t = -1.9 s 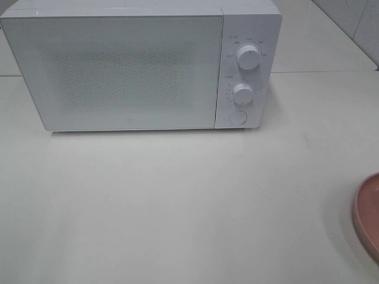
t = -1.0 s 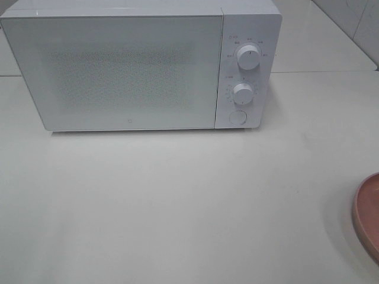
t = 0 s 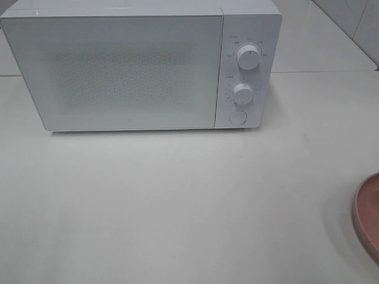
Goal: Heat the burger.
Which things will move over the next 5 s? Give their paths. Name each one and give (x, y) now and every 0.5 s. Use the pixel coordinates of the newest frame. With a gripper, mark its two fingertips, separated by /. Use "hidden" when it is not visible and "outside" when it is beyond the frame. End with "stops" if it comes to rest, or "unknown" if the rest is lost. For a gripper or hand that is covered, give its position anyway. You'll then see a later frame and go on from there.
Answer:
black robot gripper: outside outside (362, 60)/(366, 60) (366, 63)/(369, 63) (346, 73)/(350, 73) (327, 79)/(332, 78) (284, 102)/(288, 102) (247, 123)/(251, 123) (258, 122)/(261, 124) (269, 130)/(270, 134) (267, 136)/(267, 140)

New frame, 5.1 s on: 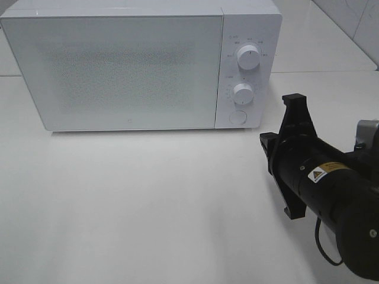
white microwave door: (121, 74) (121, 74) (121, 74) (121, 74) (121, 74) (121, 74) (121, 74) (121, 74) (115, 91) (85, 115) (57, 129)
black robot gripper: (266, 137)/(266, 141) (251, 128)/(251, 131) (239, 126)/(239, 129) (235, 125)/(235, 128) (238, 121)/(238, 124) (237, 118)/(237, 121) (235, 116)/(235, 119) stops

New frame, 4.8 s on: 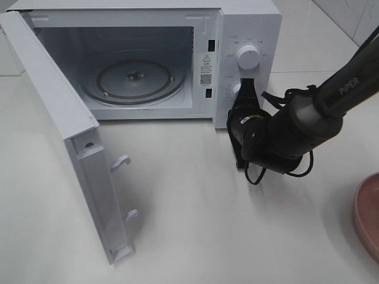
white microwave door: (60, 127) (52, 131) (45, 135) stops
black robot gripper: (234, 114)/(234, 117) (235, 116)/(236, 119) (235, 123)/(237, 125) (231, 147)/(234, 148) (243, 168)/(248, 168) (284, 191)/(297, 187) (323, 221)/(347, 212) (338, 234)/(371, 223) (340, 227)/(376, 216) (334, 233)/(371, 221) (329, 238)/(366, 226)

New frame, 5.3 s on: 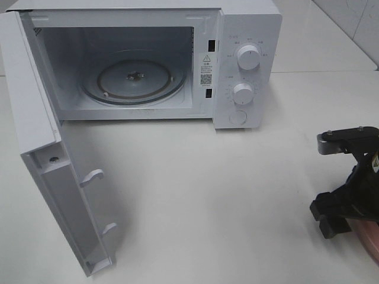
pink plate: (378, 220) (378, 220) (378, 220) (378, 220) (378, 218) (378, 213) hidden hidden hidden hidden (344, 159)
black robot gripper: (327, 237)/(365, 225) (329, 243)/(367, 231) (332, 249)/(368, 237) (356, 244)/(366, 240) (360, 243)/(367, 239) (368, 243)/(374, 238) (374, 244)/(377, 238) (377, 238)/(378, 230) (375, 221)/(377, 212) (372, 199)/(373, 189) (360, 177)/(362, 167)

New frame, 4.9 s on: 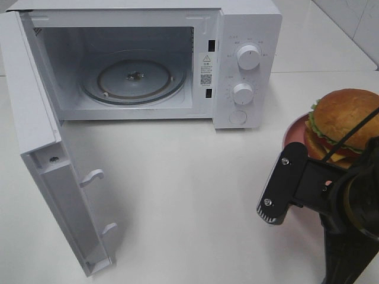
pink plate: (354, 160) (303, 156) (259, 154) (245, 154) (238, 162) (226, 141) (207, 139) (187, 132) (165, 118) (150, 108) (139, 99)
burger: (347, 130) (287, 126) (238, 127) (221, 130) (213, 140) (205, 119) (186, 118) (165, 111) (146, 99) (133, 89) (122, 81)
black robot gripper: (368, 182)/(371, 172) (326, 158)/(328, 148) (285, 150)/(285, 139) (272, 144)/(271, 134) (272, 145)/(271, 135) (265, 125)/(264, 115) (242, 121)/(240, 112) (216, 113)/(214, 103) (192, 98)/(190, 89) (173, 86)/(172, 78) (160, 76)/(158, 68)

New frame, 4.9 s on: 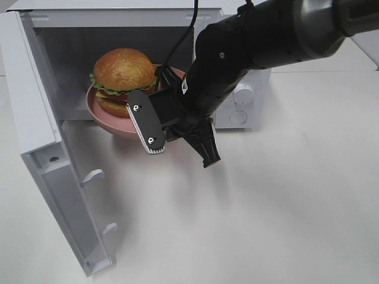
pink plate: (141, 101) (133, 90) (133, 85) (135, 80) (137, 77) (136, 78) (131, 78) stops
burger: (124, 83) (117, 72) (117, 66) (118, 61) (121, 57) (120, 59) (117, 60) stops
black robot gripper: (161, 78)/(160, 70) (153, 66)/(152, 59) (152, 65)/(151, 58) (152, 63)/(151, 56) (153, 60)/(152, 54) (151, 61)/(150, 55) (150, 76)/(144, 46) (151, 87)/(144, 44) (158, 98)/(149, 42) (168, 110)/(164, 40) (185, 128)/(192, 46)

